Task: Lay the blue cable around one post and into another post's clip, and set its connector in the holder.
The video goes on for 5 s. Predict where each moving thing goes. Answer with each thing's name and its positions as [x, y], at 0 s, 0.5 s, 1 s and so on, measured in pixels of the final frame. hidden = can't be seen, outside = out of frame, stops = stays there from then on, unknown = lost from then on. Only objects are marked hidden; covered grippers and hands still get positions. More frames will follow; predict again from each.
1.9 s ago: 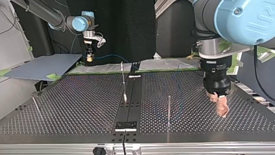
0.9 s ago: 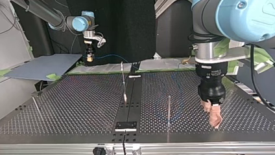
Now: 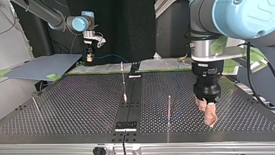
robot's left gripper: [206, 107] [204, 106] [199, 102] [175, 91] [158, 77] [147, 61] [138, 45] [145, 39] [148, 33] [142, 34] [137, 37]
robot's right gripper: [91, 58] [91, 58] [91, 58] [91, 58] [92, 58] [91, 59] [91, 59] [91, 60] [93, 58] [98, 58] [104, 57]

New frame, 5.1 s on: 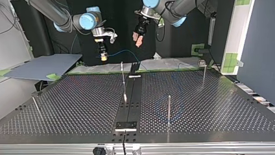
robot's left gripper: [138, 38] [136, 39] [133, 43] [132, 43] [130, 45] [131, 47] [133, 54] [136, 53] [135, 52] [133, 51] [128, 52]
robot's right gripper: [105, 57] [108, 58] [109, 57] [109, 57] [109, 58] [110, 58] [110, 58] [109, 57] [107, 56] [101, 56] [97, 57]

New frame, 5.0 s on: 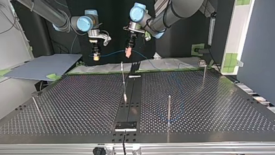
blue cable: [164, 83] [165, 82] [165, 83] [164, 84] [164, 84] [164, 85] [163, 85] [163, 86] [162, 87] [161, 88] [159, 88]
robot's left gripper: [128, 52] [127, 53] [132, 55] [129, 58] [131, 60] [132, 61] [130, 65] [133, 67] [134, 70] [134, 72] [134, 75]
robot's right gripper: [97, 57] [95, 58] [92, 61] [92, 64] [90, 64] [90, 63] [90, 63] [89, 64] [88, 66] [87, 67] [84, 69]

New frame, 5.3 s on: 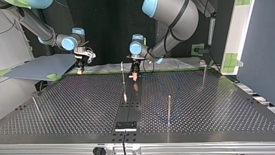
robot's left gripper: [135, 76] [135, 73] [135, 72] [137, 63] [138, 61] [132, 60] [129, 59] [128, 58] [128, 58] [129, 58] [137, 55]

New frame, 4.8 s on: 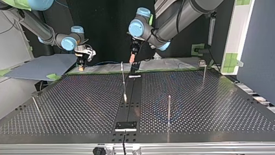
robot's left gripper: [133, 56] [141, 58] [150, 65] [162, 72] [174, 84] [189, 92] [182, 93] [179, 95] [183, 97] [186, 105] [182, 103]

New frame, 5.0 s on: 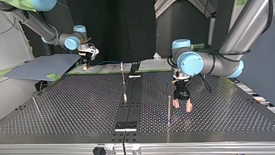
blue cable: [158, 88] [156, 88] [154, 88] [150, 87] [145, 86] [142, 85] [141, 84] [137, 83] [134, 82] [136, 83] [137, 83]
robot's right gripper: [86, 66] [84, 67] [82, 68] [73, 81] [61, 91] [44, 90] [39, 82] [28, 83] [19, 84] [30, 86] [35, 89]

